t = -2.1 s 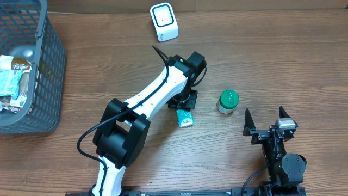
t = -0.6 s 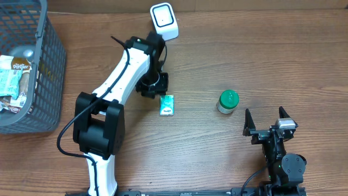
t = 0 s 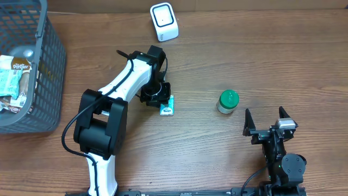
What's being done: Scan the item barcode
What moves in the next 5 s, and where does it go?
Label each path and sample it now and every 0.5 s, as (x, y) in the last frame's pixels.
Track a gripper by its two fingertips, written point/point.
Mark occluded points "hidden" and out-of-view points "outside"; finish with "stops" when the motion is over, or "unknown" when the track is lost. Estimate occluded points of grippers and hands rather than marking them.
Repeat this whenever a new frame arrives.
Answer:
small teal tissue pack: (167, 105) (167, 105) (166, 105) (161, 101) (155, 95) (149, 94) (147, 96) (147, 96) (150, 98) stops
robot's left gripper: (160, 106)/(168, 105) (159, 104)/(167, 103) (164, 105)/(165, 105) (154, 86)/(155, 86) (158, 93)/(159, 93) (146, 94)/(146, 94) (147, 95)/(148, 96) (146, 95)/(151, 98) (153, 88)/(164, 92) (138, 84)/(163, 91) (144, 97)/(164, 102)

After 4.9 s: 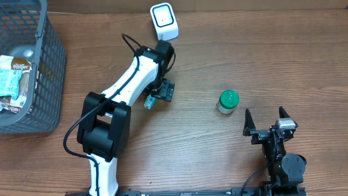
small teal tissue pack: (151, 99) (153, 99) (158, 99) (177, 103) (196, 107) (204, 108) stops
robot's left gripper: (142, 94)/(165, 99) (151, 101)/(156, 103) (155, 102)/(161, 103) (180, 105)/(186, 105) (198, 112)/(205, 111) (194, 111)/(213, 110) (192, 79)/(218, 80) (132, 2)/(164, 4) outside outside/(13, 34) (1, 55)/(29, 40)

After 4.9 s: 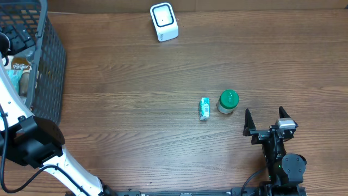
robot's left gripper: (2, 56)/(30, 41) (2, 55)/(28, 37) (14, 72)/(36, 54) (20, 72)/(37, 56) (29, 75)/(41, 64) (22, 70)/(35, 58) (25, 69)/(34, 61) (5, 47)/(12, 40) outside (13, 57)/(31, 37) (28, 71)/(46, 52)

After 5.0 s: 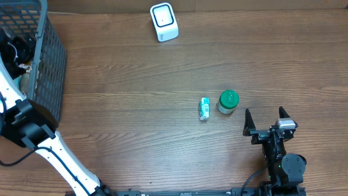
yellow bottle with silver cap: (38, 63) (37, 63) (12, 34) (30, 24) (112, 45) (177, 70) (204, 75) (207, 69) (210, 73) (210, 75) (210, 77)
robot's left gripper: (28, 71)/(46, 52) (35, 70)/(44, 60) (7, 43)/(15, 35) outside/(11, 16) (108, 41)/(121, 38) (175, 66)/(186, 67) (199, 67)/(210, 70) (202, 64)/(213, 66) (207, 71)/(217, 74) (201, 69)/(225, 77) (197, 29)/(227, 37)

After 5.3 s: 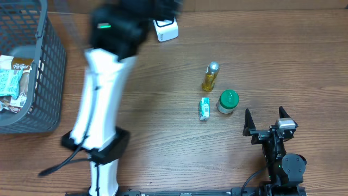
brown and white snack bag: (16, 83) (16, 83) (16, 83) (16, 83) (16, 83) (16, 83) (16, 83) (16, 82) (10, 69) (7, 30) (94, 39)
flat teal packet: (9, 83) (9, 83) (9, 83) (9, 83) (9, 83) (13, 83) (14, 83) (12, 79) hidden hidden (104, 29)
robot's left gripper: outside outside/(14, 9) outside outside/(8, 74) outside/(25, 82) outside/(28, 83) (5, 90)/(32, 85) (18, 89)/(25, 88) (3, 69)/(12, 66) outside (88, 33)/(98, 33)

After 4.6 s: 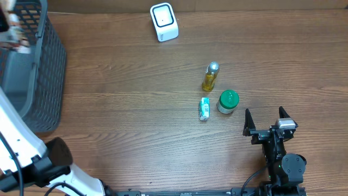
brown and white snack bag: (8, 23) (115, 42) (140, 68) (164, 93) (169, 99) (169, 99) (169, 99) (167, 98) (166, 98) (161, 98) (160, 98)
flat teal packet: hidden (104, 29) (135, 57) (165, 85) (171, 91) (171, 91) (171, 91) (169, 91) (167, 91) (161, 91) (160, 91)
robot's left gripper: outside/(5, 8) (109, 41)/(117, 41) (166, 84)/(173, 84) (166, 96)/(176, 96) (159, 98)/(179, 99) (160, 93)/(179, 95) (160, 94)/(179, 94) (160, 94)/(178, 94) (159, 96)/(171, 96) (153, 94)/(163, 95) (147, 94)/(167, 96)

